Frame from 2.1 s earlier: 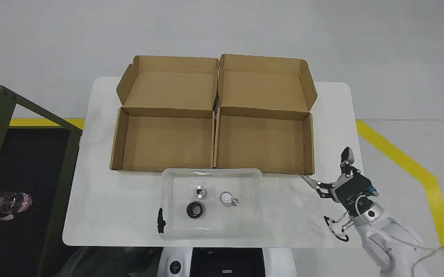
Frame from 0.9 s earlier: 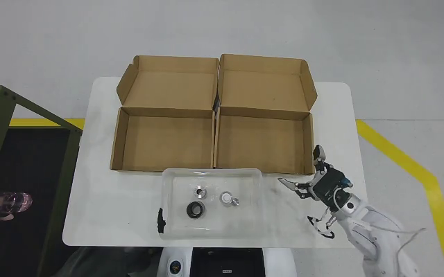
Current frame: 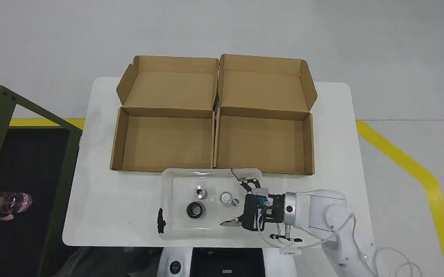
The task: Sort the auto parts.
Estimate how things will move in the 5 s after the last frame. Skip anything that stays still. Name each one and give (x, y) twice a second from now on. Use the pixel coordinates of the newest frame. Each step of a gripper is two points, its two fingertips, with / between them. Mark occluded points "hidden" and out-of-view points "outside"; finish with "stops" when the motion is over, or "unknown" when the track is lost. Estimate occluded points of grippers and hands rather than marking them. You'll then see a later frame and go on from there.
small white bottle: (226, 198) (226, 198) (226, 198) (225, 198) (220, 197) (218, 185) (219, 166) (220, 147) (226, 137) (234, 128) (235, 126)
robot's right gripper: (222, 226)/(230, 171) (219, 230)/(223, 179) (221, 224)/(227, 177) (220, 207)/(222, 188) (212, 203)/(214, 189) (204, 196)/(207, 180) (201, 174)/(207, 157) (209, 155)/(216, 138) (222, 139)/(229, 124) (228, 131)/(234, 118) (230, 130)/(234, 119)

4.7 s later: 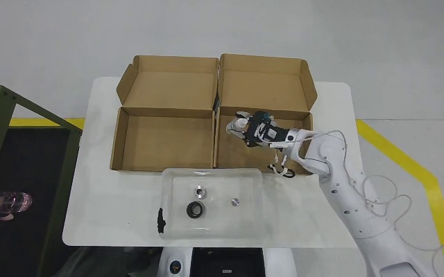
robot's right gripper: (230, 130)/(235, 117) (229, 130)/(233, 119) (226, 135)/(232, 121) (223, 142)/(238, 100) (222, 174)/(233, 122) (224, 211)/(227, 158) (230, 227)/(227, 176) (234, 223)/(232, 175) (234, 219)/(232, 181) (234, 207)/(233, 191) (227, 202)/(226, 196)

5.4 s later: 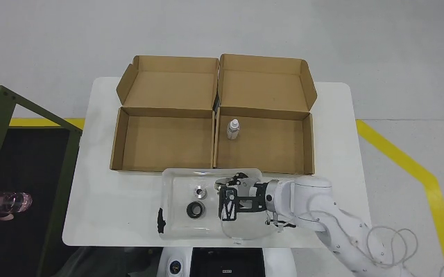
small metal plug: (220, 186) (229, 155) (236, 150) (243, 145) (250, 139) (252, 136) hidden hidden hidden hidden hidden
robot's right gripper: (219, 190)/(219, 184) (228, 159)/(230, 153) (242, 144)/(246, 138) (249, 135)/(253, 129) (247, 141)/(249, 135) (248, 136)/(250, 131) (248, 136)/(249, 131) (243, 140)/(249, 122) (243, 144)/(252, 115) (222, 164)/(227, 138) (196, 198)/(197, 171)

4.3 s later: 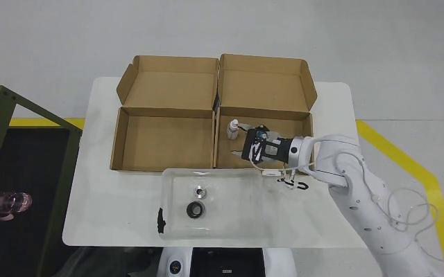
silver metal bushing: (200, 192) (200, 192) (200, 192) (200, 192) (200, 192) (200, 192) hidden hidden (183, 186) (181, 164) (188, 145)
robot's right gripper: (232, 154)/(240, 126) (204, 183)/(207, 156) (191, 208)/(190, 182) (201, 203)/(202, 180) (206, 202)/(206, 181) (201, 203)/(202, 182) (198, 201)/(198, 182) (194, 198)/(193, 185) (180, 193)/(180, 178) (175, 169)/(176, 153) (182, 153)/(186, 136)

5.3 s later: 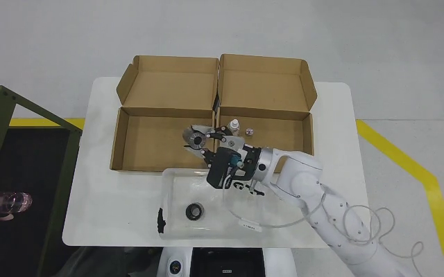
silver metal bushing: (194, 138) (193, 130) (190, 127) (185, 129) hidden hidden hidden hidden hidden (193, 131) (193, 131)
robot's right gripper: (186, 145)/(192, 127) (192, 132)/(199, 115) (183, 132)/(188, 117) (179, 136)/(182, 122) (185, 133)/(188, 121) (186, 135)/(189, 124) (187, 137)/(191, 123) (176, 136)/(180, 117) (172, 159)/(174, 135) (181, 195)/(181, 168) (191, 222)/(190, 194)

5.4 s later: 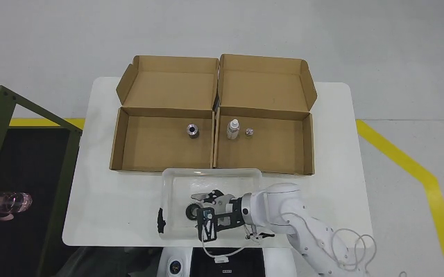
black bearing ring: (195, 211) (195, 211) (194, 211) (188, 210) (185, 200) (183, 188) (186, 169) (189, 151) (188, 144) (189, 146) (189, 148)
robot's right gripper: (198, 228)/(195, 194) (199, 228)/(195, 193) (193, 223)/(189, 193) (188, 220)/(185, 199) (181, 214)/(179, 192) (180, 199)/(180, 176) (181, 180)/(183, 156) (185, 161)/(189, 138) (183, 155)/(186, 134) (181, 159)/(183, 139) (182, 159)/(185, 141)

